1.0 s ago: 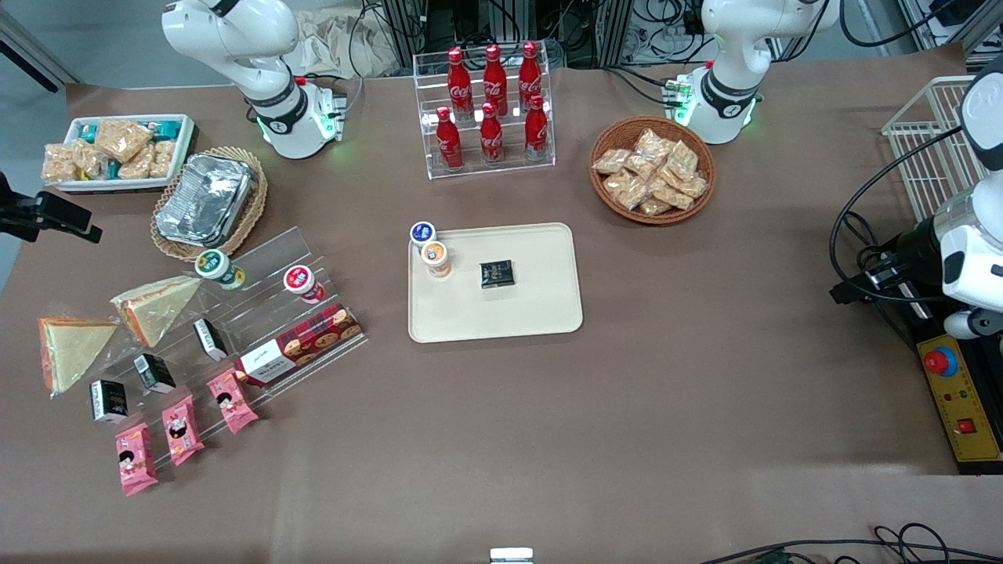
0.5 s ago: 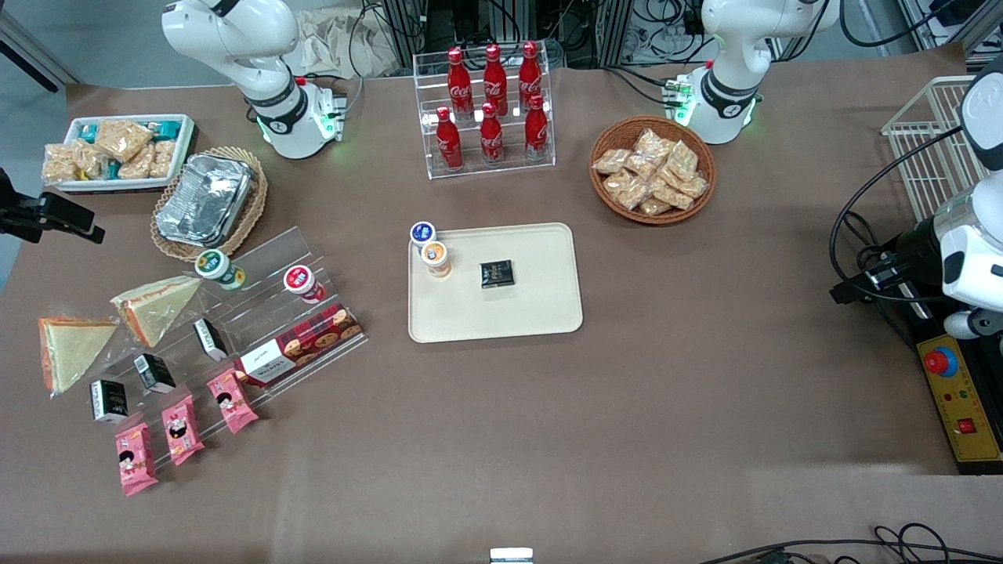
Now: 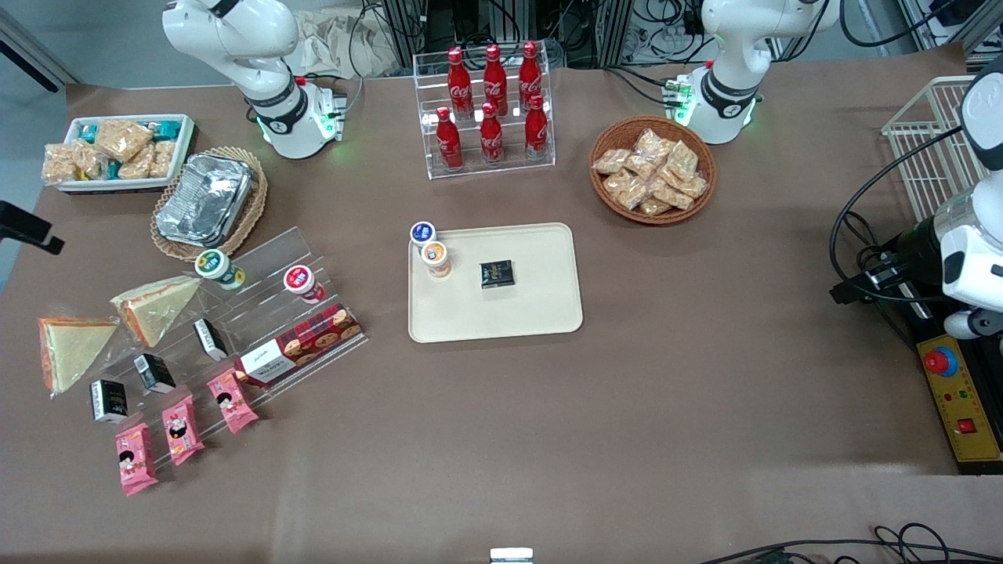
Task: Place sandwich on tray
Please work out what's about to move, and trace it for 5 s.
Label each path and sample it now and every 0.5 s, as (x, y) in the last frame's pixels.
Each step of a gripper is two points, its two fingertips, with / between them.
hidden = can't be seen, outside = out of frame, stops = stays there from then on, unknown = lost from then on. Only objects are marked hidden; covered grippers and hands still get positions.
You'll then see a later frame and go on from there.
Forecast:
wrapped triangular sandwich: (71, 349) (71, 349) (71, 349) (71, 349) (71, 349) (71, 349) (69, 350) (60, 355) (51, 339) (135, 333) (268, 325)
gripper: (6, 242)/(63, 248) outside/(29, 270) outside/(14, 316) (8, 319)/(42, 337) (29, 322)/(62, 340) (45, 320)/(77, 337) (66, 326)/(86, 335) (61, 338)/(70, 341) (43, 315)/(53, 315) (122, 304)/(133, 300) (270, 280)/(279, 271)

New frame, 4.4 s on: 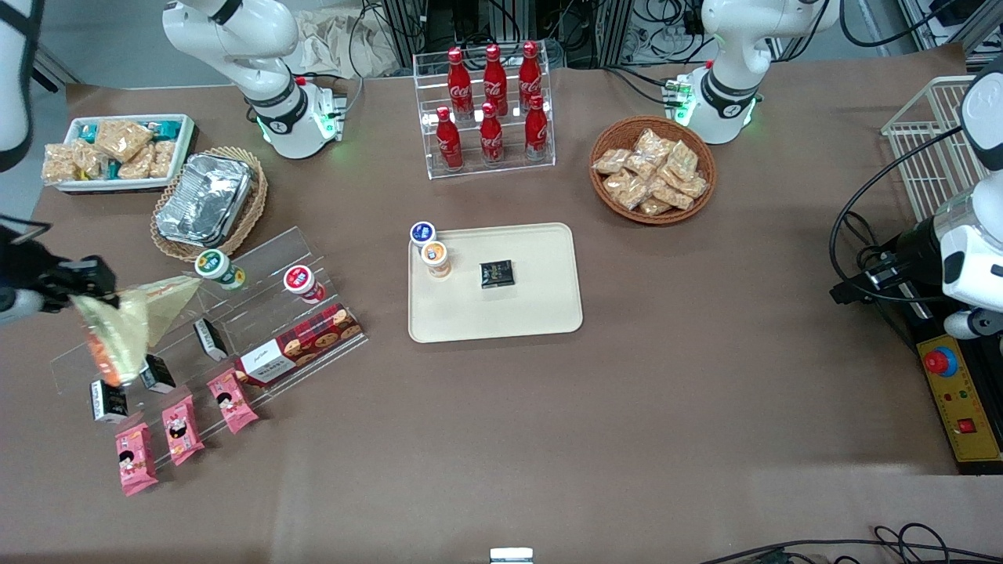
wrapped triangular sandwich: (116, 334) (249, 326) (383, 319) (467, 318) (480, 319) (486, 314) stops
gripper: (108, 307)/(119, 303) (243, 285)/(252, 277) (391, 284)/(395, 275) (444, 321)/(445, 312) (460, 327)/(458, 319) (473, 316)/(471, 308) (472, 329)/(466, 299) (420, 329)/(424, 285) (282, 305)/(308, 256) (111, 300)/(161, 259) (83, 274)/(141, 258)

